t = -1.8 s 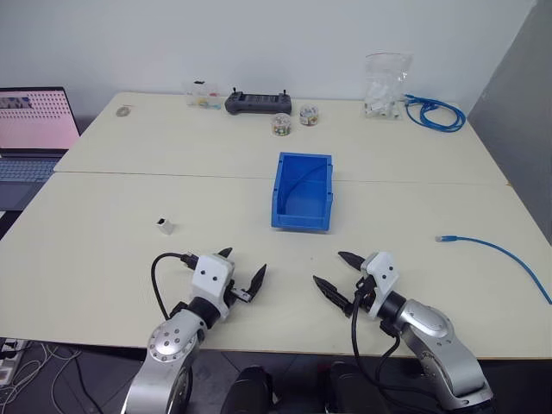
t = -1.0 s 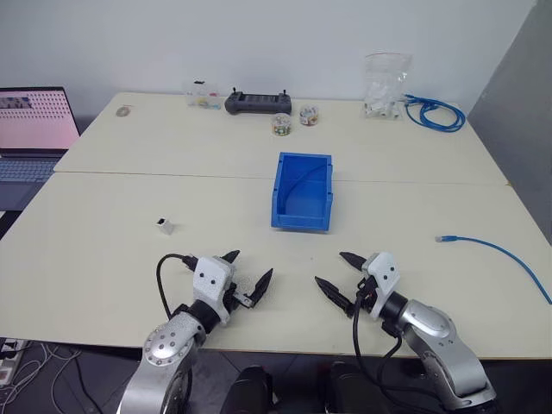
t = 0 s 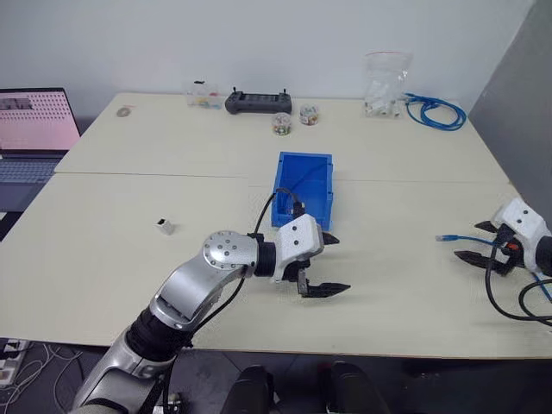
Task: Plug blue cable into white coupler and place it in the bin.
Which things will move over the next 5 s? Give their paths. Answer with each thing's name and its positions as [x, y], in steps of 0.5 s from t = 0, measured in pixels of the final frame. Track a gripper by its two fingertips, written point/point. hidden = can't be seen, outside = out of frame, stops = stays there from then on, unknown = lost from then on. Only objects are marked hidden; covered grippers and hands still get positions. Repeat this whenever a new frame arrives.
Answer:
short blue ethernet cable: [504, 251] [503, 251] [473, 256] [404, 264] [349, 268] [332, 269] [315, 270] [311, 270] [319, 268] [375, 221] [408, 179]
white coupler: [165, 226] [162, 228] [161, 229] [161, 229] [157, 230] [155, 230] [154, 230] [154, 230] [155, 229] [154, 229] hidden
left gripper: [340, 241]/[351, 286] [347, 238]/[357, 283] [328, 245]/[338, 289] [274, 264]/[284, 305] [239, 270]/[249, 309] [244, 262]/[254, 300] [249, 253]/[259, 290] [252, 262]/[256, 280] [264, 269]/[265, 276] [299, 248]/[301, 255] [315, 234]/[316, 239]
right gripper: [474, 225]/[454, 252] [469, 235]/[457, 249] [436, 244]/[432, 251] [368, 252]/[366, 257] [318, 257]/[317, 265] [313, 259]/[311, 280] [309, 262]/[306, 295] [309, 258]/[304, 293] [314, 260]/[310, 296] [321, 254]/[313, 285] [322, 232]/[313, 253]

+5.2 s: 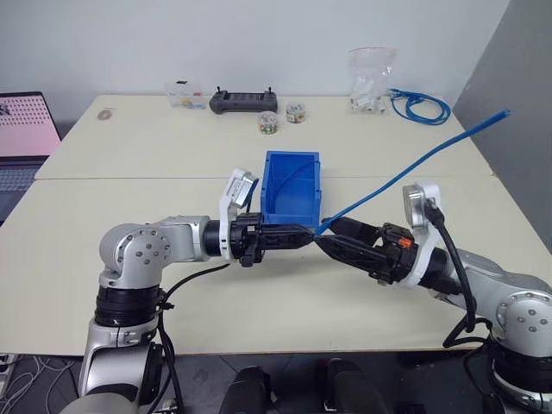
short blue ethernet cable: [408, 170] [409, 167] [414, 162] [415, 164] [396, 176] [392, 177] [382, 174] [383, 174] [382, 175] [382, 175] [370, 203]
white coupler: hidden [152, 230] [152, 230] [152, 230] hidden [156, 228] [160, 227] hidden hidden hidden [292, 251]
left gripper: [313, 233]/[314, 238] [315, 232]/[317, 238] [317, 235]/[320, 240] [317, 225]/[325, 235] [291, 227]/[294, 249] [189, 240]/[225, 235] [155, 227]/[184, 224] [152, 231]/[179, 221] [157, 232]/[170, 224] [166, 223]/[179, 219] [271, 242]/[279, 251]
right gripper: [322, 221]/[314, 238] [315, 218]/[310, 230] [317, 221]/[315, 225] [317, 219]/[316, 224] [324, 217]/[323, 222] [327, 214]/[325, 218] [322, 210]/[320, 214] [323, 210]/[321, 215] [323, 211]/[321, 216] [323, 211]/[322, 216] [325, 229]/[322, 235]

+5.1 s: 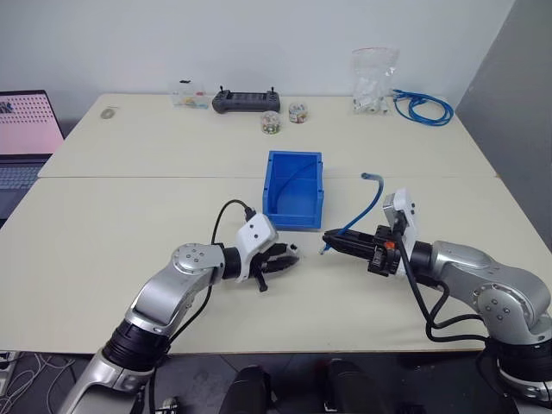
short blue ethernet cable: [367, 209] [336, 243] [330, 269] [324, 291] [317, 307] [309, 316] [311, 319] [309, 321] [306, 318] [315, 306] [317, 222]
white coupler: [292, 251] [296, 282] [296, 285] [295, 287] [295, 289] [295, 291] [294, 292] [292, 295] [293, 298] [298, 296] [301, 246]
left gripper: [292, 246]/[299, 258] [295, 275]/[300, 293] [295, 277]/[300, 295] [295, 278]/[299, 297] [294, 280]/[298, 299] [293, 282]/[298, 300] [292, 284]/[297, 302] [291, 286]/[297, 304] [291, 289]/[296, 307] [285, 284]/[292, 306] [255, 256]/[268, 291]
right gripper: [325, 233]/[323, 239] [311, 249]/[310, 256] [303, 261]/[302, 269] [297, 269]/[297, 277] [291, 275]/[293, 283] [288, 277]/[291, 286] [288, 280]/[290, 289] [286, 284]/[289, 293] [287, 287]/[290, 296] [294, 283]/[295, 291] [299, 227]/[299, 233]

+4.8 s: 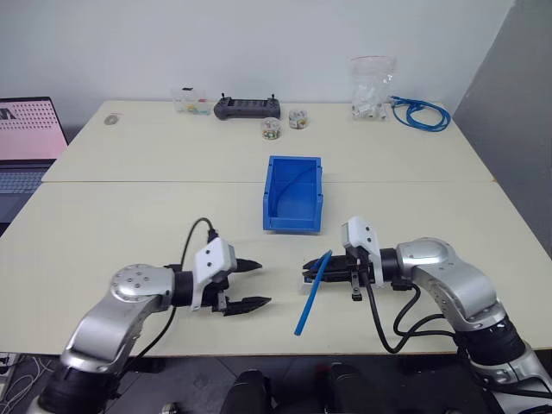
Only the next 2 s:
short blue ethernet cable: [317, 280] [316, 134] [253, 187] [258, 191] [253, 191]
white coupler: [306, 285] [292, 187] [304, 179] stops
left gripper: [262, 266]/[272, 299] [244, 241]/[263, 279] [254, 222]/[273, 260] [239, 210]/[261, 245] [183, 204]/[216, 223]
right gripper: [303, 267]/[303, 275] [294, 166]/[294, 171] [277, 168]/[277, 173] [310, 122]/[291, 153] [353, 225]/[338, 257]

